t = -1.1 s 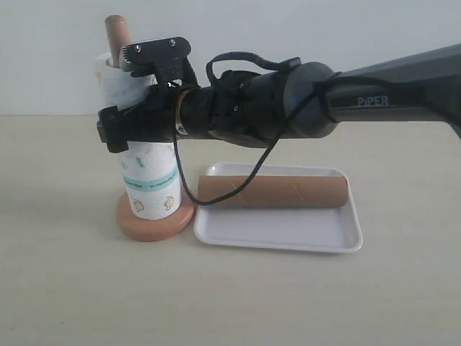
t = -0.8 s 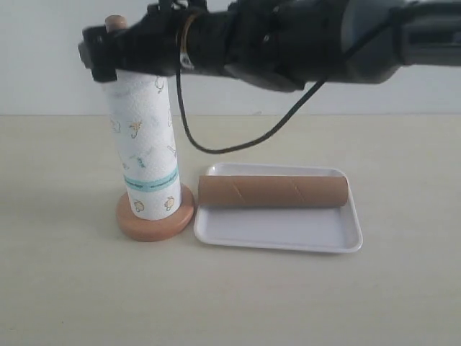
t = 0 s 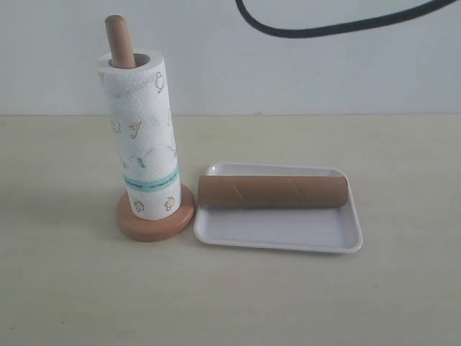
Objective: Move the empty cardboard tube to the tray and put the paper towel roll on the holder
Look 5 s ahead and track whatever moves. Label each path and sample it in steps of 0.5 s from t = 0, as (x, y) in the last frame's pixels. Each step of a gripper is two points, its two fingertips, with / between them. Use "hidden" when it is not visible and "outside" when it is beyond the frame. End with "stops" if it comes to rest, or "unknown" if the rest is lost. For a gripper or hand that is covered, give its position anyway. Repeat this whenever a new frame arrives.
robot's right gripper: outside (212, 21)/outside (241, 140)/(245, 138) (229, 151)/(233, 150) (254, 59)/(259, 57) (280, 143)/(284, 141) (314, 207)/(317, 204) outside outside outside outside

